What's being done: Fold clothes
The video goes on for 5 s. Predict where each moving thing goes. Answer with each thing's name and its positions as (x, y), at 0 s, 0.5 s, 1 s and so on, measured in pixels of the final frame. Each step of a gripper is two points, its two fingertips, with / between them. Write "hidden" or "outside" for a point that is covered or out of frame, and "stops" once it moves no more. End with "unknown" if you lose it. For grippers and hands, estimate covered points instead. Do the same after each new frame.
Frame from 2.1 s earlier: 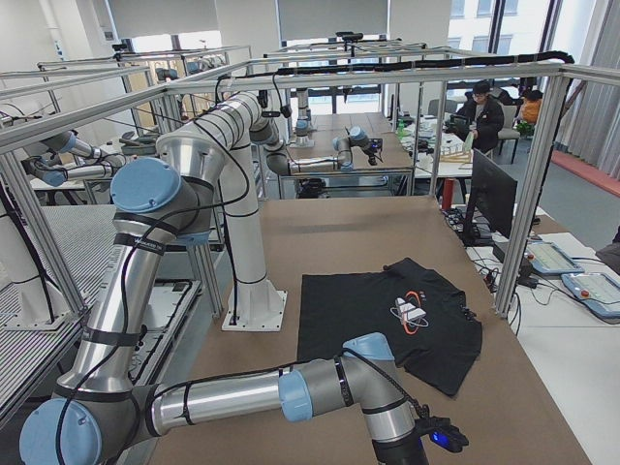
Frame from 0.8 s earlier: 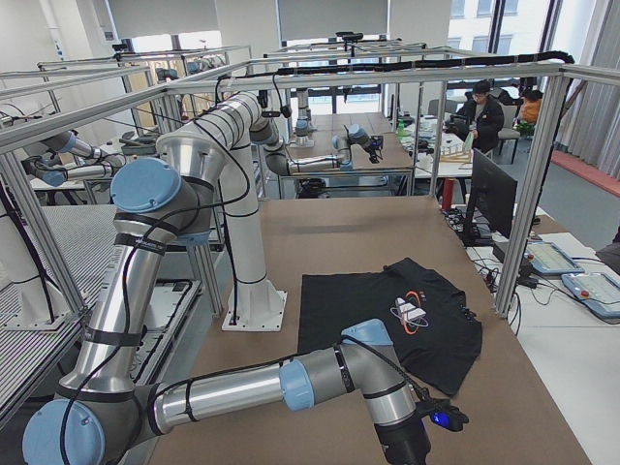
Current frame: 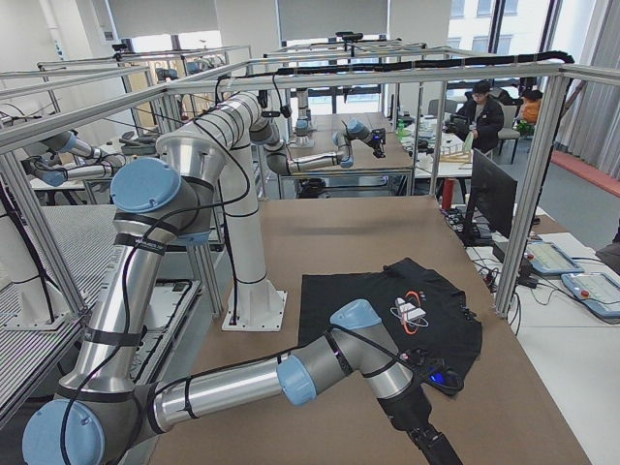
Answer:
left gripper: (379, 158)/(384, 157) (388, 177)/(393, 177) (398, 196)/(401, 196) (402, 213)/(405, 213) (406, 230)/(409, 230) (410, 247)/(413, 247) (406, 255)/(409, 255) (406, 256)/(408, 256) (406, 258)/(408, 258) (407, 258)/(408, 258) (410, 253)/(412, 253)

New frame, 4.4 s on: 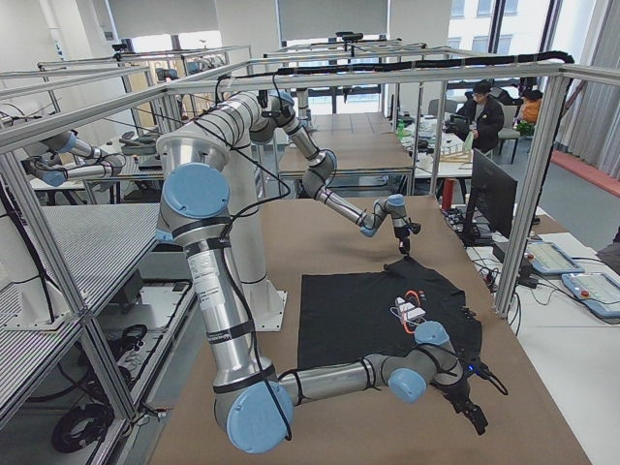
left gripper: (406, 259)/(408, 259) (409, 254)/(411, 254) (412, 251)/(414, 251) (413, 263)/(415, 263) (414, 276)/(416, 275) (414, 286)/(416, 285) (411, 289)/(414, 288) stops
right gripper: (480, 434)/(487, 425) (480, 433)/(487, 425) (479, 433)/(486, 424) (477, 432)/(484, 424) (475, 432)/(482, 423) (474, 430)/(480, 422) (474, 427)/(480, 419) (470, 419)/(477, 412) (460, 403)/(466, 398) (454, 394)/(459, 390) (452, 395)/(456, 392)

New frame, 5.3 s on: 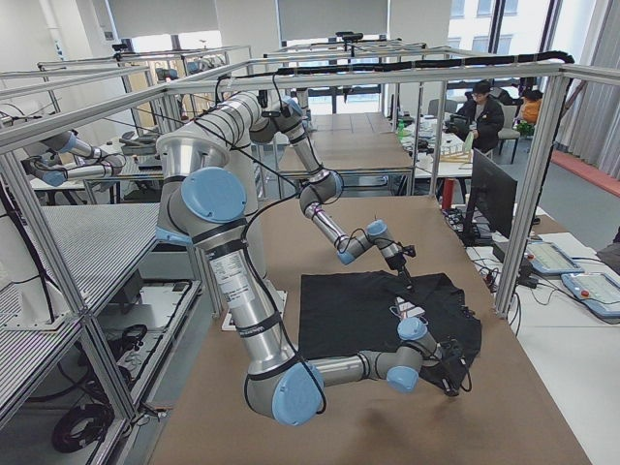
left gripper: (410, 290)/(413, 289) (412, 283)/(416, 282) (415, 277)/(419, 275) (417, 272)/(421, 270) (419, 269)/(423, 267) (419, 269)/(423, 267) (419, 268)/(423, 266) (408, 262)/(412, 260) (395, 256)/(399, 254) (381, 250)/(386, 248) (330, 263)/(336, 261)
right gripper: (450, 395)/(454, 393) (448, 373)/(452, 371) (446, 350)/(448, 348) (435, 326)/(438, 324) (426, 307)/(429, 306) (424, 309)/(428, 307) (423, 307)/(429, 305) (407, 311)/(413, 309) (387, 316)/(393, 314) (367, 322)/(374, 320) (329, 334)/(336, 331)

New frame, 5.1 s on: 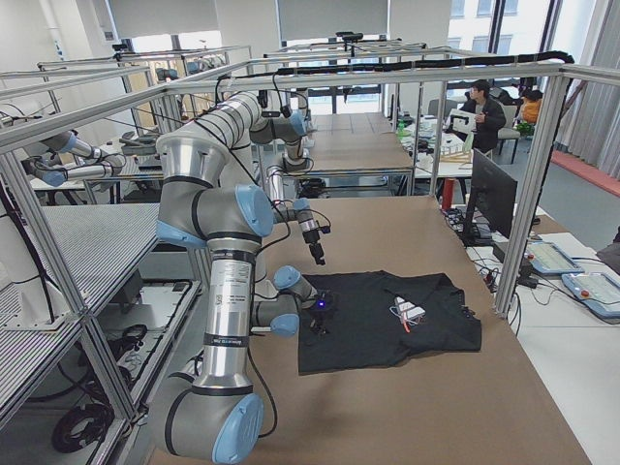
left gripper: (319, 265)/(325, 264) (309, 270)/(314, 269) (299, 275)/(303, 274) stops
right gripper: (321, 336)/(327, 333) (318, 338)/(325, 335) (316, 339)/(323, 336) (316, 339)/(323, 336) (316, 339)/(323, 336) (316, 340)/(323, 337) (315, 342)/(322, 339) (313, 346)/(320, 343) (307, 360)/(314, 357) (299, 380)/(305, 375) (296, 379)/(302, 375)

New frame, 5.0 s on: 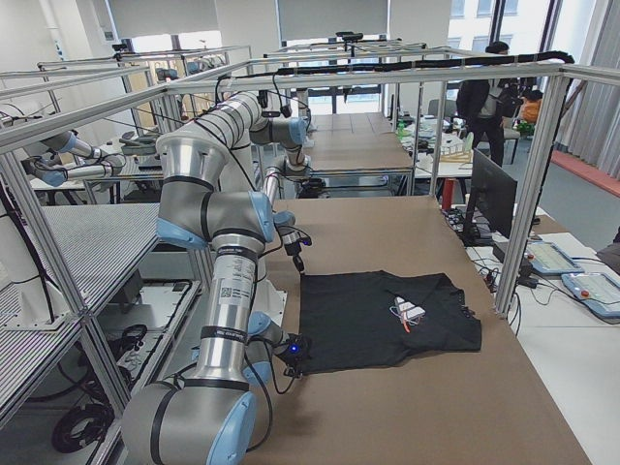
black printed T-shirt: (386, 319) (386, 319) (386, 319) (388, 317) (391, 315) (393, 314) (391, 311) (370, 310) (355, 311) (368, 313) (375, 313)
left gripper: (301, 275)/(303, 274) (301, 275)/(303, 274) (302, 274)/(304, 273) (311, 265)/(313, 264) (320, 255)/(322, 254) (329, 246)/(331, 245) (325, 239)/(327, 239) (311, 233)/(313, 233) (312, 233)/(314, 232) (346, 240)/(348, 239) (368, 244)/(370, 243)
right gripper: (296, 379)/(302, 375) (296, 377)/(301, 374) (297, 374)/(300, 372) (304, 360)/(307, 358) (312, 347)/(315, 345) (319, 334)/(322, 332) (319, 329)/(322, 327) (305, 324)/(308, 322) (306, 323)/(309, 321) (343, 331)/(346, 329) (366, 333)/(369, 331)

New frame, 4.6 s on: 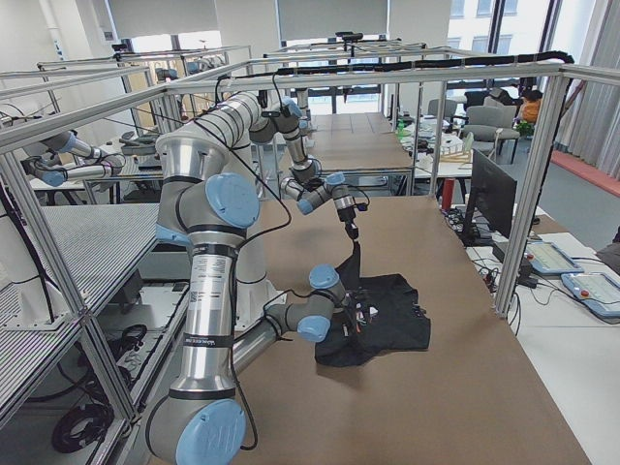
black printed T-shirt: (371, 314) (377, 313) (382, 312) (386, 311) (387, 313) (387, 313) (387, 314) (387, 313) (386, 312) (386, 310) (401, 302)
left gripper: (355, 242)/(356, 241) (373, 244)/(375, 243) (392, 246)/(394, 245) (405, 249)/(408, 248) (408, 255)/(412, 253) (389, 255)/(393, 254) (372, 258)/(375, 257) (362, 261)/(365, 261) (362, 260)/(365, 260) (362, 260)/(364, 260) (395, 254)/(397, 254)
right gripper: (353, 333)/(356, 331) (370, 333)/(373, 331) (388, 332)/(391, 330) (401, 333)/(405, 331) (407, 339)/(413, 336) (398, 337)/(405, 334) (391, 335)/(398, 333) stops

